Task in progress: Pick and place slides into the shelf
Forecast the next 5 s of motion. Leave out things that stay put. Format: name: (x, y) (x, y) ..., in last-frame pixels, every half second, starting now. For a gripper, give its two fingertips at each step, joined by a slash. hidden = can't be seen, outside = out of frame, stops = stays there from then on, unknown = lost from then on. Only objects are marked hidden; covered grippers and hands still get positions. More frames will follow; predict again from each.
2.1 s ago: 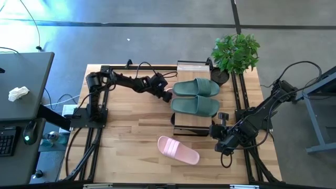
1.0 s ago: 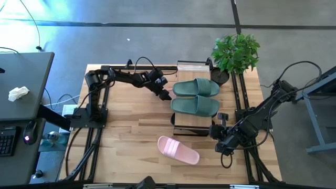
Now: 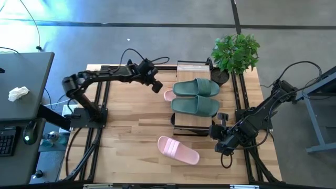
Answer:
robot's left gripper: (157, 81)/(163, 87) (166, 91)/(170, 102) (167, 123)/(167, 138) (155, 145)/(156, 157) (150, 142)/(156, 151) (154, 137)/(158, 142) (155, 138)/(159, 142) (159, 142)/(163, 146) (160, 141)/(163, 144) stops

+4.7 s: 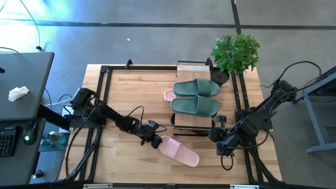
pink slide sandal: (178, 151) (177, 156) (171, 164) (169, 143) (168, 122) (167, 104) (165, 91) (165, 83) (165, 84) (166, 84) (170, 76)
robot's left gripper: (162, 141)/(163, 141) (162, 144)/(162, 144) (155, 156)/(155, 156) (157, 147)/(157, 147) (151, 115)/(151, 115) (145, 87)/(145, 87) (147, 73)/(147, 73) (147, 72)/(147, 72) (148, 72)/(148, 72) (149, 73)/(150, 74) (145, 68)/(146, 70)
robot's right gripper: (211, 136)/(211, 136) (212, 133)/(212, 133) (214, 132)/(214, 132) (216, 131)/(216, 131) (218, 109)/(218, 109) (195, 87)/(195, 87) (185, 82)/(185, 81) (179, 90)/(178, 83) (174, 89)/(174, 82) (172, 86)/(172, 83) (180, 79)/(180, 78)

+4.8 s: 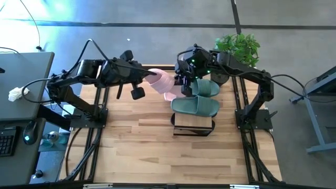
pink slide sandal: (165, 83) (177, 64) (177, 50) (160, 44) (150, 35) (146, 31) (144, 32) (143, 31) (143, 30) stops
robot's left gripper: (149, 73)/(150, 74) (138, 63)/(140, 66) (141, 71)/(143, 74) (144, 69)/(145, 73) (141, 61)/(144, 70) (136, 52)/(138, 60) (136, 51)/(137, 59) (140, 51)/(140, 58) (138, 48)/(139, 56) (137, 46)/(139, 54) (137, 48)/(137, 50)
robot's right gripper: (174, 83)/(174, 81) (189, 69)/(189, 68) (187, 55)/(187, 54) (167, 49)/(167, 47) (157, 37)/(157, 35) (151, 38)/(151, 37) (150, 39)/(150, 38) stops

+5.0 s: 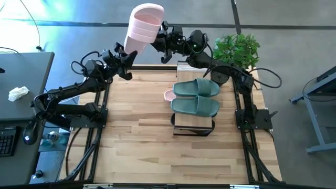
pink slide sandal: (144, 28) (151, 29) (159, 29) (151, 22) (145, 45) (143, 72) (149, 77) (154, 78) (156, 78) (159, 77) (165, 78)
robot's left gripper: (137, 48)/(137, 50) (136, 46)/(137, 47) (136, 34)/(137, 35) (130, 30)/(131, 31) (127, 49)/(128, 50) (128, 70)/(129, 71) (135, 75)/(136, 76) (140, 77)/(141, 77) (143, 78)/(144, 78) (147, 77)/(147, 77) (152, 80)/(152, 80)
robot's right gripper: (148, 38)/(148, 36) (150, 43)/(149, 40) (156, 48)/(155, 45) (167, 71)/(166, 67) (186, 71)/(186, 67) (195, 72)/(196, 68) (197, 77)/(198, 73) (216, 75)/(219, 72) (226, 98)/(226, 98) (220, 111)/(220, 111) (219, 110)/(219, 110)

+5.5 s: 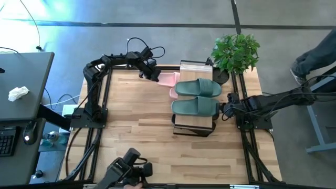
pink slide sandal: (171, 79) (171, 79) (171, 79) (171, 79) (173, 79) (177, 80) (180, 80) (182, 79) stops
robot's left gripper: (158, 82)/(159, 82) (158, 82)/(158, 82) (158, 82)/(158, 82) (158, 82)/(158, 82) (159, 82)/(160, 82) (163, 82)/(163, 82) (165, 82)/(166, 83) (165, 81)/(167, 82) (164, 78)/(168, 81) (163, 75)/(167, 79) (152, 82)/(153, 86)
robot's right gripper: (219, 107)/(219, 107) (222, 105)/(222, 105) (225, 111)/(225, 111) (222, 115)/(222, 115) (219, 116)/(219, 116) stops

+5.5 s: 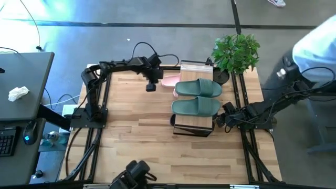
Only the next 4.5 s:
pink slide sandal: (183, 81) (183, 81) (183, 81) (183, 81) (184, 81) (189, 80) stops
robot's left gripper: (157, 83)/(157, 83) (156, 82)/(156, 83) (157, 84)/(157, 84) (160, 86)/(160, 86) (164, 85)/(164, 85) (169, 84)/(169, 84) (171, 84)/(171, 84) (173, 86)/(173, 87) (173, 86)/(173, 86) (165, 87)/(165, 87)

